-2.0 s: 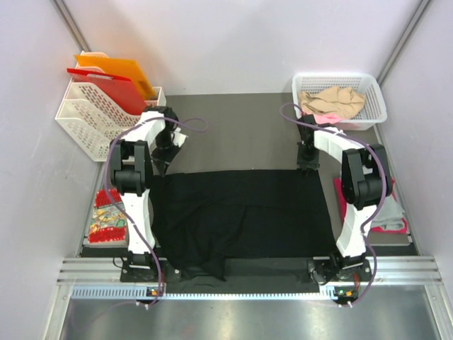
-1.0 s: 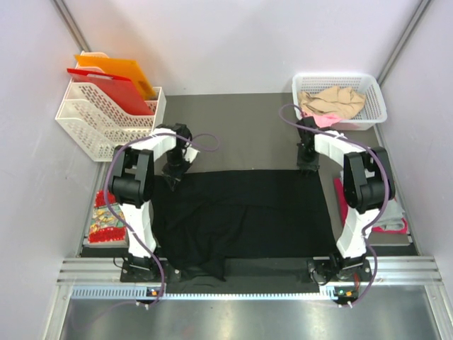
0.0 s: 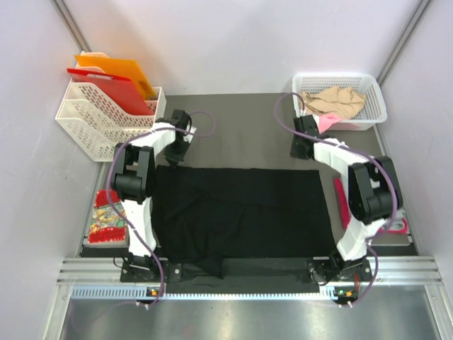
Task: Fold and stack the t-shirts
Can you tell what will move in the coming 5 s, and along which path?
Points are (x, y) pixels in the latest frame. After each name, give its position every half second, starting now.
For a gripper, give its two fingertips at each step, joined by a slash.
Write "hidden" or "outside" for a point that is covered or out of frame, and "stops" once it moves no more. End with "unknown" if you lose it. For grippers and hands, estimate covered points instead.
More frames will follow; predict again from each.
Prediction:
black t-shirt: (237, 216) (237, 216) (237, 216) (237, 216) (234, 206) (232, 198) stops
robot's left gripper: (175, 167)/(175, 167) (173, 163)/(173, 163) (172, 182)/(172, 182) (171, 181)/(171, 181) (169, 169)/(169, 169) (168, 149)/(168, 149) (172, 138)/(172, 138) (175, 183)/(175, 183) (190, 173)/(190, 173) (180, 180)/(191, 188) (179, 179)/(187, 186)
robot's right gripper: (294, 154)/(297, 155) (294, 174)/(299, 174) (291, 182)/(295, 182) (290, 180)/(294, 181) (286, 173)/(290, 174) (284, 153)/(287, 154) (283, 149)/(287, 149) (254, 156)/(261, 156) (276, 160)/(282, 161) (272, 160)/(278, 161) (272, 161)/(278, 162)

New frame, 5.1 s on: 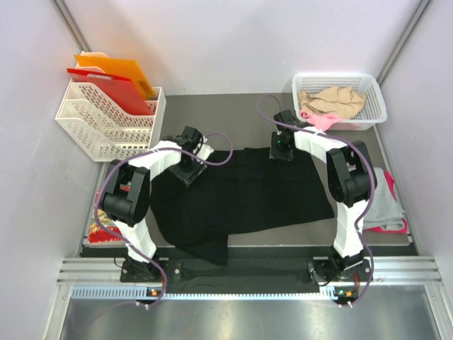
robot's left gripper: (179, 178)/(188, 186) (181, 182)/(189, 190) (180, 186)/(181, 186) (167, 158)/(169, 160) (163, 160)/(173, 166) (172, 148)/(185, 159) (177, 180)/(186, 189) (178, 174)/(186, 182) (181, 177)/(182, 179) (181, 173)/(181, 173) (182, 177)/(182, 177)
robot's right gripper: (272, 161)/(278, 162) (272, 161)/(278, 162) (273, 163)/(279, 164) (275, 166)/(280, 167) (276, 168)/(281, 169) stops

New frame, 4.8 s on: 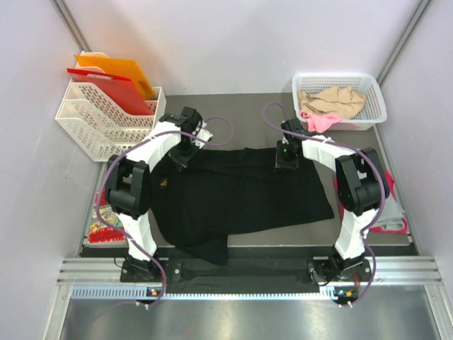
black t-shirt: (232, 196) (232, 196) (232, 196) (232, 196) (232, 196) (232, 196) (233, 195) (234, 195) (235, 194) (235, 194) (234, 185)
robot's left gripper: (181, 169)/(181, 169) (190, 188)/(191, 188) (195, 200)/(196, 201) (190, 184)/(199, 189) (168, 180)/(176, 182) (166, 177)/(174, 179) (162, 172)/(171, 174) (170, 188)/(178, 190) (174, 209)/(181, 213) (160, 217)/(166, 220) (160, 184)/(166, 187)
robot's right gripper: (276, 170)/(281, 171) (277, 170)/(281, 171) (280, 172)/(284, 172) (280, 172)/(284, 173) (280, 174)/(285, 174) (283, 175)/(289, 175) (288, 169)/(293, 170) (297, 169)/(304, 169) (292, 173)/(299, 173) stops

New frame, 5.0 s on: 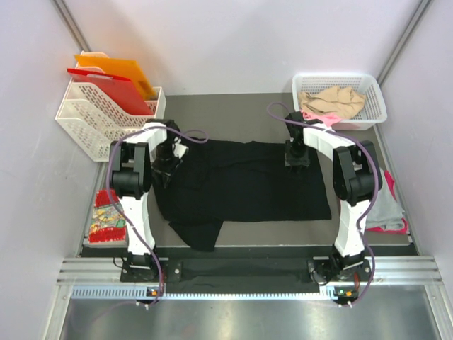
robot's left gripper: (160, 185)/(166, 187) (152, 179)/(162, 184) (152, 212)/(164, 220) (155, 212)/(170, 219) (165, 211)/(167, 212) (165, 210)/(165, 210) (163, 208)/(163, 208) (162, 207)/(162, 207) (160, 204)/(160, 204) (155, 210)/(155, 210) (160, 189)/(160, 189)
robot's right gripper: (291, 171)/(298, 171) (288, 154)/(299, 154) (302, 196)/(314, 196) (312, 197)/(324, 198) (317, 197)/(329, 199) (315, 206)/(326, 208) (317, 216)/(329, 220) (320, 217)/(320, 217) (321, 208)/(322, 208) (321, 212)/(322, 212) (316, 183)/(316, 183)

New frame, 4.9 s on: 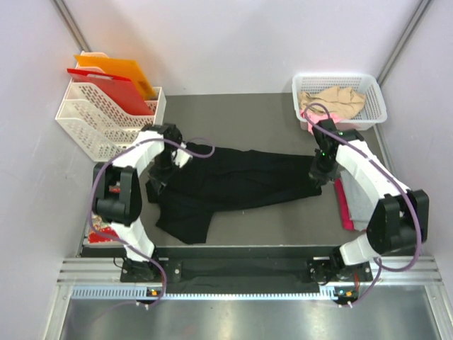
black t-shirt: (225, 183) (227, 176) (227, 174) (227, 174) (227, 174) (228, 174) (229, 172) stops
robot's left gripper: (159, 193)/(159, 193) (163, 174)/(163, 174) (155, 158)/(163, 164) (150, 165)/(163, 174) (158, 195)/(169, 207) (166, 193)/(173, 201) (172, 190)/(172, 190) (172, 161)/(172, 161) (172, 159)/(172, 159) (171, 148)/(174, 152) (162, 130)/(167, 136)
robot's right gripper: (316, 186)/(316, 186) (319, 176)/(320, 176) (315, 171)/(322, 172) (307, 159)/(318, 161) (293, 172)/(304, 172) (294, 172)/(303, 172) (294, 171)/(303, 172) (296, 170)/(305, 170) (296, 167)/(305, 167) (294, 173)/(302, 174) (290, 165)/(298, 165)

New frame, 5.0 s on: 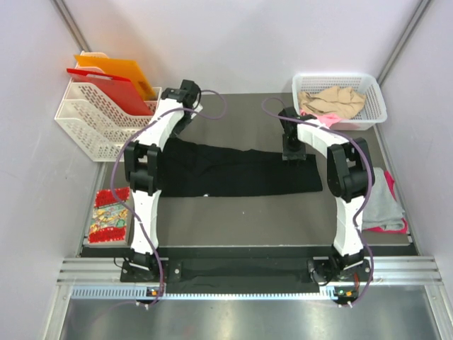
black t-shirt: (230, 170) (231, 169) (231, 169) (231, 169) (231, 169) (231, 169) (236, 172) (242, 176) (244, 177) (234, 172) (232, 170)
robot's left gripper: (162, 131)/(168, 137) (173, 191)/(176, 196) (187, 166)/(190, 170) (189, 153)/(192, 157) (185, 154)/(189, 158) (172, 180)/(177, 183) (172, 183)/(175, 186) (176, 170)/(178, 173) (183, 148)/(185, 151) (196, 124)/(200, 127) (208, 116)/(213, 120)
robot's right gripper: (290, 164)/(297, 164) (291, 160)/(298, 160) (296, 171)/(304, 171) (296, 171)/(304, 171) (296, 171)/(304, 171) (291, 148)/(299, 148) (290, 158)/(297, 158) (300, 178)/(306, 179) (291, 197)/(297, 197) (266, 223)/(271, 221) (241, 223)/(245, 220)

